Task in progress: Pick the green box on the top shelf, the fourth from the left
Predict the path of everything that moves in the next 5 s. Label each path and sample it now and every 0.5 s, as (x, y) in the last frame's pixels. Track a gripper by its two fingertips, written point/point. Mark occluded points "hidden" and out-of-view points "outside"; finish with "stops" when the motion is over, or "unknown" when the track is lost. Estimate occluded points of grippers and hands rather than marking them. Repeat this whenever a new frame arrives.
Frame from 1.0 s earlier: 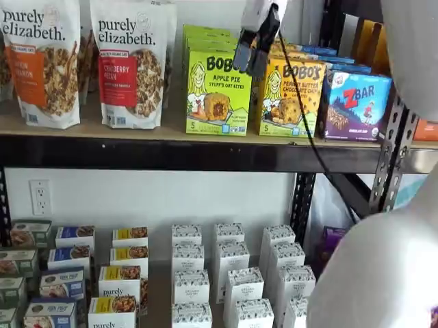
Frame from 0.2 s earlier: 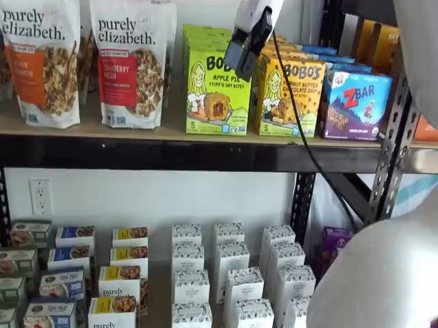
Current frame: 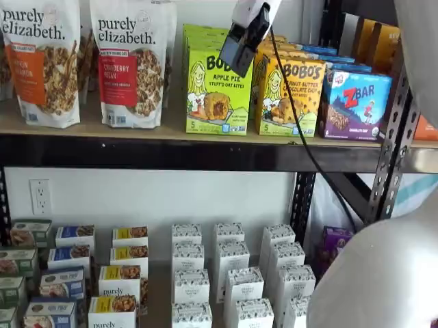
white gripper with black fingers: (226, 61)/(240, 74) (221, 59)/(233, 73) (219, 56)/(231, 69) (220, 44)/(229, 60) (224, 39)/(231, 57) (229, 43)/(235, 61) (231, 46)/(237, 64) (233, 48)/(239, 66) (233, 50)/(241, 71) (233, 54)/(241, 77) (232, 58)/(239, 80)

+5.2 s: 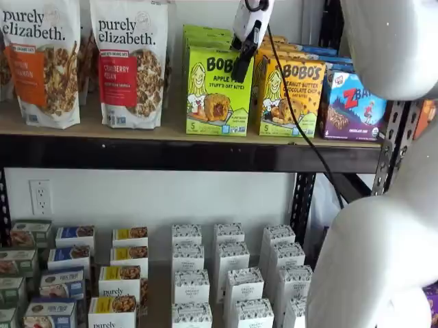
green Bobo's apple pie box: (219, 92) (219, 92) (219, 92) (219, 92) (219, 90) (220, 90) (221, 89) (221, 79) (228, 71) (236, 69) (244, 74)
white gripper with black fingers: (232, 59)/(237, 81) (232, 60)/(237, 81) (232, 63)/(236, 81) (232, 69)/(235, 81) (233, 72)/(235, 80) (234, 72)/(237, 79) (235, 70)/(237, 77) (236, 59)/(239, 66) (242, 51)/(246, 58) (250, 51)/(254, 57) (257, 55)/(262, 61)

